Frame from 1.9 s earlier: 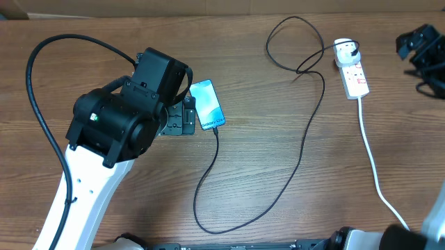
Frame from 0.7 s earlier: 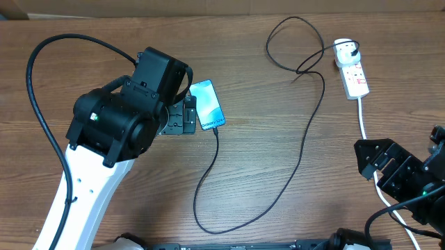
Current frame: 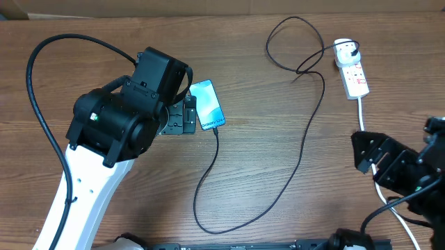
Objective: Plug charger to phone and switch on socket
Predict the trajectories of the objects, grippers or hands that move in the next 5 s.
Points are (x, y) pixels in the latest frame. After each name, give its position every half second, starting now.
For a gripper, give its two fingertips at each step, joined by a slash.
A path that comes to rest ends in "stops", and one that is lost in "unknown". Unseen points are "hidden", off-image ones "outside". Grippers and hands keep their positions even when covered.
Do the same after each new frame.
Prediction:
robot's right gripper: (354, 137)/(392, 153) (332, 142)/(370, 142) (317, 145)/(355, 137) (313, 143)/(351, 133) (318, 139)/(358, 129) (320, 138)/(361, 128) (311, 142)/(348, 135) (311, 144)/(348, 136) (316, 142)/(354, 137) stops

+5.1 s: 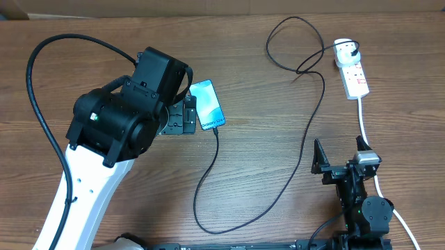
robot's left gripper: (140, 111)/(186, 112) (140, 111)/(186, 112) (138, 115)/(184, 116) (145, 111)/(190, 112) (142, 113)/(189, 114) (138, 113)/(186, 114) (140, 117)/(186, 120) (147, 122)/(190, 127) (148, 128)/(188, 136) (154, 134)/(192, 146) (152, 141)/(189, 155)

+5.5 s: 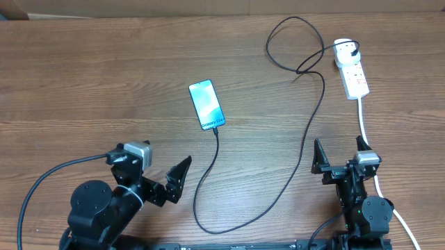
robot's left gripper: (151, 143)/(187, 158) (146, 151)/(183, 166) (147, 151)/(183, 166) (145, 149)/(182, 165) (141, 145)/(180, 161) (140, 136)/(180, 152) (139, 135)/(178, 150) (139, 140)/(176, 151) (136, 144)/(172, 151) (136, 144)/(172, 151) (125, 146)/(162, 148)

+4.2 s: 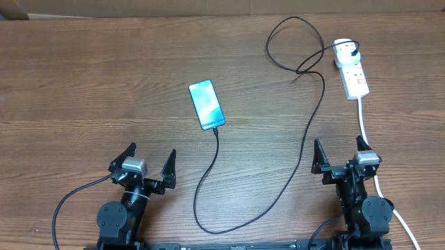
robot's left gripper: (136, 144)/(172, 151) (133, 145)/(169, 150) (120, 146)/(158, 147) (108, 149)/(146, 145) stops

